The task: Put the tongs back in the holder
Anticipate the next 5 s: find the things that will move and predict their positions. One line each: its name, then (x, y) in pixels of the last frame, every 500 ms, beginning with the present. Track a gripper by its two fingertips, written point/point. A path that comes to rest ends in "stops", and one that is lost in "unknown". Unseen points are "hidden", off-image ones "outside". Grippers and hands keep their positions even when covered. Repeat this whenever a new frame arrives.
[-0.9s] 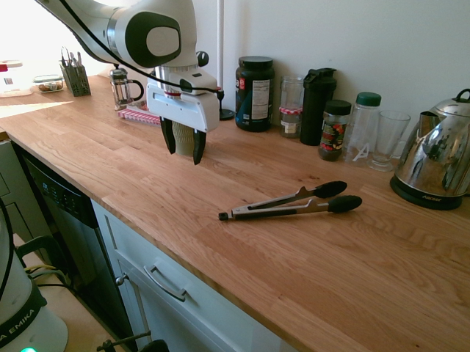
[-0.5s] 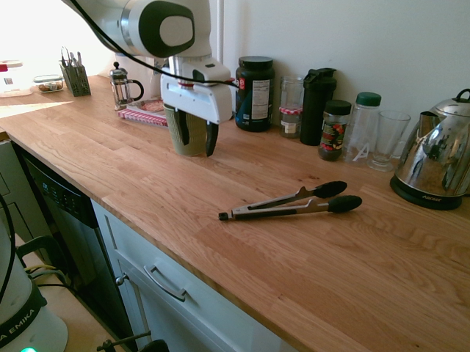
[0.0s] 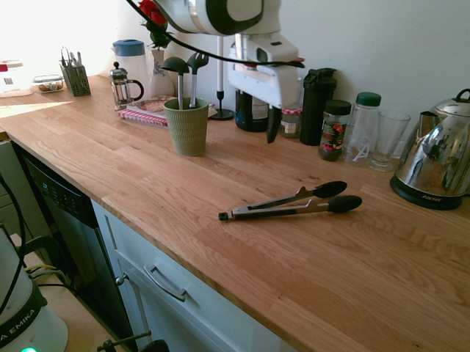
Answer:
metal tongs with black tips: (294, 204) (294, 204) (294, 204) (294, 204) (289, 199) (285, 192) (272, 138) (237, 52) (213, 36) (205, 55) (202, 70)
gripper: (276, 141)/(256, 128) (305, 180)/(286, 162) (308, 198)/(291, 178) (304, 199)/(288, 182) (298, 195)/(291, 187) (292, 186)/(292, 186) (275, 121)/(275, 121) (241, 33)/(241, 33) (208, 20)/(208, 20) (202, 43)/(202, 43) (201, 55)/(201, 55)

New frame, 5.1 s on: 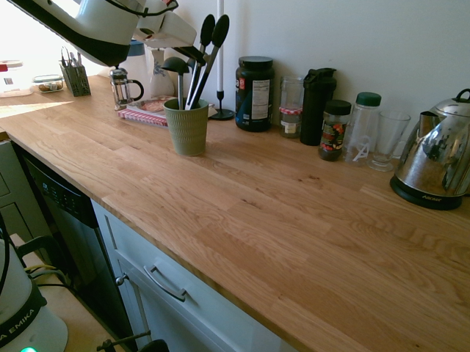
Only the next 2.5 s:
metal tongs with black tips: (202, 72) (198, 84) (200, 91) (201, 95) stops
gripper: (201, 57)/(201, 57) (194, 69)/(194, 69) (196, 73)/(193, 73) (202, 70)/(192, 68) (204, 67)/(181, 66) unknown

